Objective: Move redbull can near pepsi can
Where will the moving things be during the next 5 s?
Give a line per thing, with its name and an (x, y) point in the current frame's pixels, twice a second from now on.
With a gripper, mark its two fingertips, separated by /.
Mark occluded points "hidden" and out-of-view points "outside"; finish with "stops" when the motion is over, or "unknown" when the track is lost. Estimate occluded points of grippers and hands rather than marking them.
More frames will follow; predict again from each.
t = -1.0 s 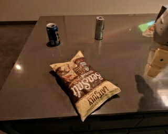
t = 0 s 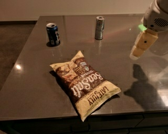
slim silver Red Bull can: (99, 28) (99, 28) (99, 28) (99, 28) (99, 28) (99, 28) (99, 28) (99, 28) (99, 28) (97, 28) (90, 28)
robot gripper: (133, 58)/(142, 21) (126, 50)/(138, 19) (119, 42)/(134, 17) (111, 36)/(128, 16) (103, 34)/(119, 16) (99, 32)/(115, 16) (96, 30)/(111, 15) (93, 28)/(106, 17) (93, 26)/(99, 21) (91, 26)/(96, 21) (84, 25)/(89, 21)

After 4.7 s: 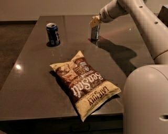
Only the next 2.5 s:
slim silver Red Bull can: (96, 28) (87, 28) (80, 29) (74, 30) (70, 31) (66, 32)
robot gripper: (90, 25)/(95, 21) (81, 25)/(85, 21) (74, 26)/(78, 22) (68, 28)/(72, 24) (64, 29)/(68, 25) (61, 31)/(65, 26)

